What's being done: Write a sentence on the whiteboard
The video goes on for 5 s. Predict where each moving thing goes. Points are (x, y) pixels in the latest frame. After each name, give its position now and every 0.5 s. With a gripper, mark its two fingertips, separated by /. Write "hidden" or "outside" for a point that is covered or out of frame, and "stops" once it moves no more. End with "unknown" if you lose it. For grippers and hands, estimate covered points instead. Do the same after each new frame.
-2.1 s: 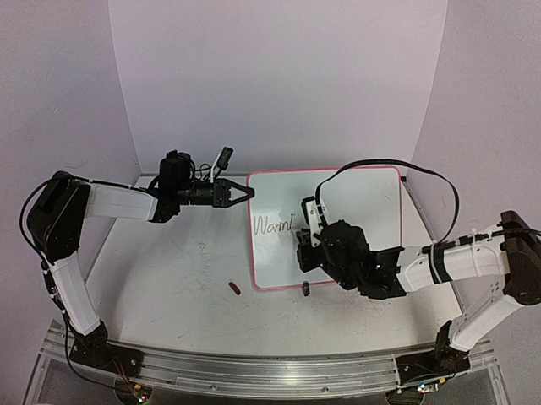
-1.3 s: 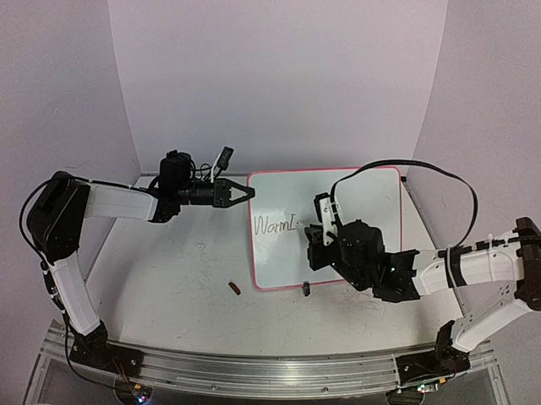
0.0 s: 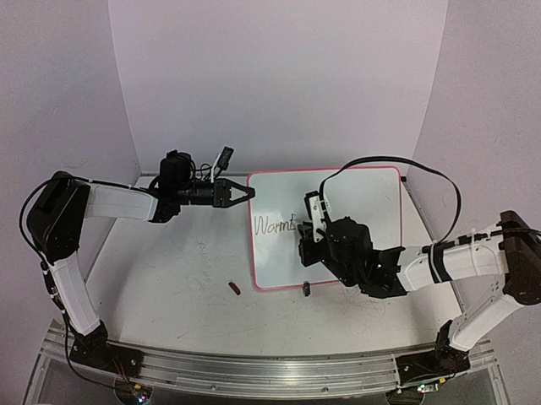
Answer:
whiteboard marker: (302, 230) (309, 224) (311, 222) (309, 222) (309, 224) (309, 229) (309, 236) (309, 236) (309, 233) (309, 228) (310, 227)
right gripper: (298, 227)/(303, 223) (306, 222)/(311, 218) (307, 219)/(312, 215) (306, 220)/(311, 216) (305, 222)/(310, 218) (305, 227)/(310, 223) (304, 234)/(309, 230) (305, 234)/(310, 229) (305, 230)/(310, 226) (305, 226)/(310, 222) (306, 225)/(312, 222)

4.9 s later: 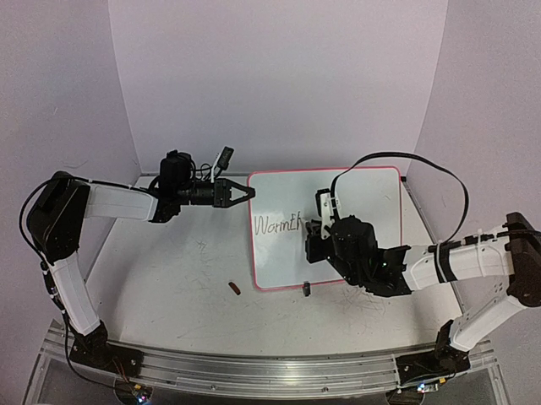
whiteboard marker: (309, 227) (311, 229) (313, 231) (313, 236) (313, 236) (313, 237) (313, 237) (321, 224) (331, 216) (332, 219) (328, 225)
right gripper: (306, 224)/(311, 221) (308, 226)/(313, 223) (309, 229)/(314, 225) (309, 233)/(314, 229) (309, 234)/(314, 230) (309, 235)/(314, 231) (309, 235)/(314, 231) (317, 222)/(322, 218) (326, 213)/(331, 209) (327, 217)/(332, 212) (323, 223)/(328, 219)

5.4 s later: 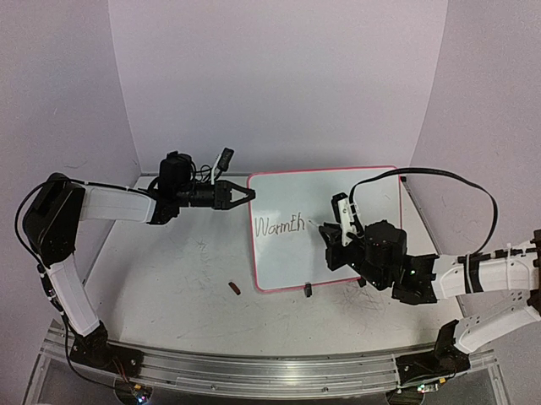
right gripper: (320, 229)/(325, 224) (330, 223)/(336, 219) (324, 222)/(329, 217) (320, 221)/(325, 217) (320, 220)/(325, 216) (320, 220)/(325, 215) (321, 224)/(326, 220) (320, 225)/(325, 221) (319, 226)/(324, 221) (318, 230)/(323, 226) (317, 234)/(322, 230)

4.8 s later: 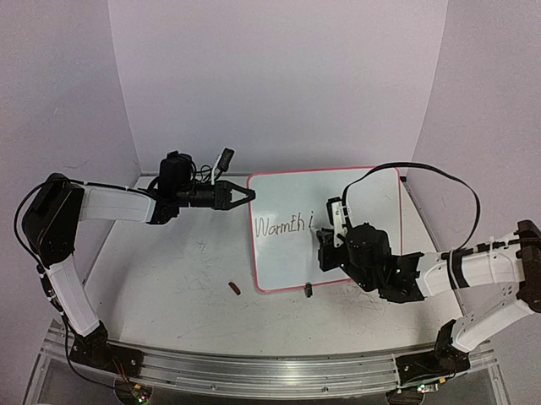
whiteboard marker: (321, 236) (325, 230) (327, 225) (326, 226) (325, 225) (324, 233) (323, 235) (323, 233) (325, 227) stops
right gripper: (317, 234)/(322, 230) (321, 228)/(326, 224) (323, 223)/(328, 219) (323, 224)/(328, 219) (322, 224)/(327, 219) (320, 231)/(325, 227) (320, 233)/(325, 229) (320, 231)/(325, 226) (322, 225)/(327, 221) stops

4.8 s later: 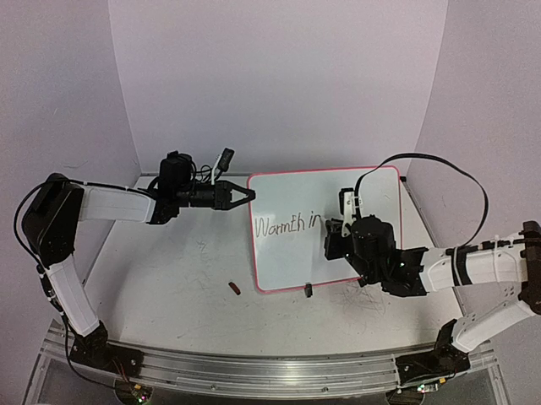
whiteboard marker: (329, 225) (330, 229) (331, 234) (343, 218) (342, 217) (341, 218) (339, 224) (338, 229) (337, 234) (342, 225) (339, 225)
right gripper: (325, 223)/(330, 219) (326, 227)/(331, 223) (327, 231)/(332, 228) (340, 215)/(345, 211) (338, 214)/(343, 210) (337, 216)/(342, 212) (336, 221)/(341, 217) (334, 227)/(339, 223) (334, 232)/(339, 228) (338, 223)/(343, 219) (335, 224)/(340, 219)

